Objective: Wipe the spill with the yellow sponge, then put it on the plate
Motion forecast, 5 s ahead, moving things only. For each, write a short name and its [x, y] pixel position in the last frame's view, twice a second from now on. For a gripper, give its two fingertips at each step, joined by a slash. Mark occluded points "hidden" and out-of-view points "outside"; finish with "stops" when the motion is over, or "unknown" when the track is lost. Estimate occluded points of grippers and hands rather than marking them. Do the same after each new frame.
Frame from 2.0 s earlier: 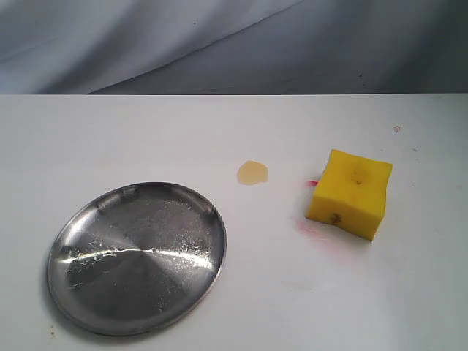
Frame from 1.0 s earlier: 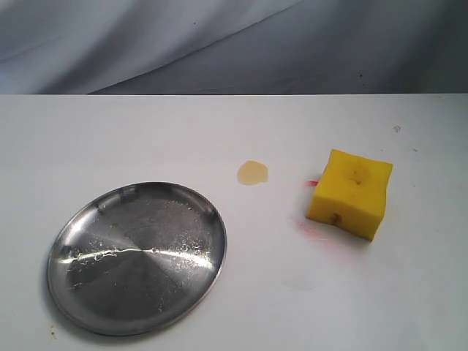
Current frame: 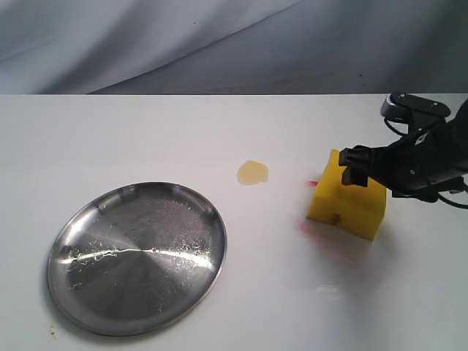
yellow sponge: [350, 195] [354, 190] [310, 120] [258, 152] [291, 169] [301, 169] [301, 167] [264, 168] [262, 171] [245, 173] [277, 169]
robot's right gripper: [344, 179]/[390, 190] [357, 194]/[367, 197] [317, 102]/[325, 103] [242, 144]/[248, 144] [282, 168]/[288, 166] [276, 162]/[281, 162] [323, 163]/[328, 161] [236, 158]/[241, 159] [319, 166]/[324, 164] [240, 164]/[245, 164] [278, 167]/[283, 166]

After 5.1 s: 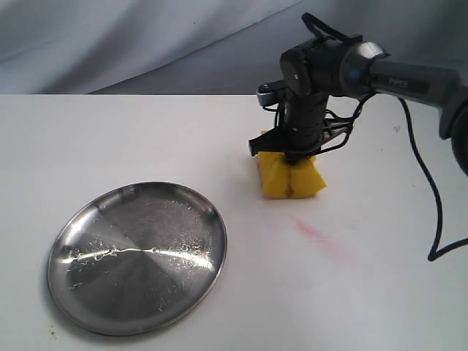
yellow sponge: [290, 167] [310, 170] [231, 173] [296, 181] [342, 200] [217, 174] [152, 222] [159, 242] stops
robot's right gripper: [292, 166]/[297, 165] [304, 172]/[309, 171] [227, 166]/[231, 166] [295, 175]/[300, 175] [338, 196]/[344, 195] [220, 173]/[226, 171] [151, 214]/[157, 212] [133, 230]/[174, 220] [158, 195]/[195, 180] [234, 189]/[258, 179] [264, 207]/[281, 201]

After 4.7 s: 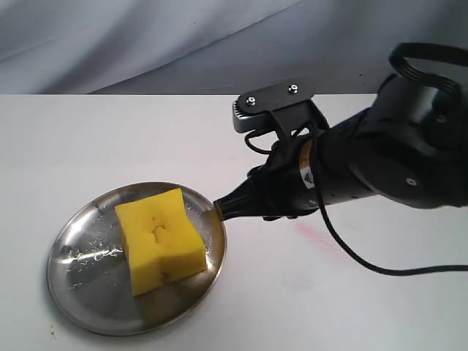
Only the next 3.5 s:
robot's right gripper: [247, 199]/[269, 191] [290, 203]/[297, 202] [397, 210]/[397, 210] outside outside stops

